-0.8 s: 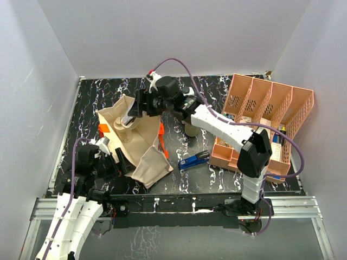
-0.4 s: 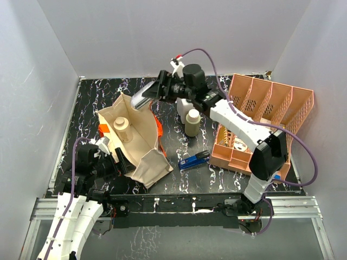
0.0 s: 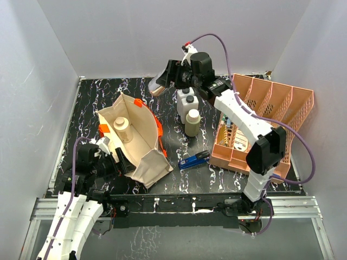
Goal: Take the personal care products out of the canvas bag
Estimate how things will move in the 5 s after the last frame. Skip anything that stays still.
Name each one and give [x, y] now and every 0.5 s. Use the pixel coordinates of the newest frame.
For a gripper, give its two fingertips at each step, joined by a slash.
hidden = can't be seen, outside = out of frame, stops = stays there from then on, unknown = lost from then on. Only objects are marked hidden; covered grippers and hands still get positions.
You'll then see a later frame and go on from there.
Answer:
shiny silver bottle: [161, 82] [164, 105] stops
beige bottle: [123, 129] [123, 129] [123, 129] [123, 129] [123, 129] [123, 129] [123, 129] [123, 129] [123, 129] [123, 128] [120, 119]
robot's left gripper: [122, 173]/[135, 167] [122, 173]/[135, 167] [122, 173]/[135, 167] [116, 174]/[132, 166] stops
robot's right gripper: [157, 81]/[170, 82] [159, 109]/[172, 105] [159, 111]/[172, 106] [155, 109]/[171, 102] [141, 90]/[160, 83] [112, 116]/[126, 106] [119, 127]/[131, 117] [120, 136]/[134, 124] [118, 135]/[131, 124] [118, 132]/[129, 123] [112, 119]/[125, 110]

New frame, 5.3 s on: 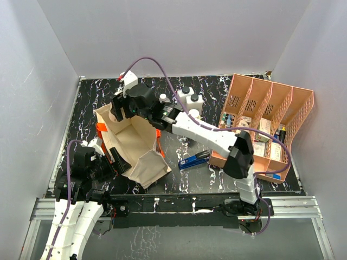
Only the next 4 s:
beige bottle: [119, 110] [148, 100] [168, 109] [172, 127] [170, 125] [170, 121] stops
robot's left gripper: [115, 172]/[130, 165] [115, 172]/[130, 165] [115, 172]/[130, 165] [115, 172]/[130, 165] [115, 172]/[130, 165] [114, 173]/[130, 165] [101, 147]/[119, 138] [83, 108]/[104, 100] [81, 97]/[106, 94]
robot's right gripper: [112, 110]/[126, 102] [130, 111]/[144, 104] [164, 101]/[180, 95] [167, 129]/[181, 124] [164, 124]/[177, 119] [159, 119]/[176, 113] [161, 109]/[180, 103] [190, 95]/[214, 89] [217, 88]/[243, 82]

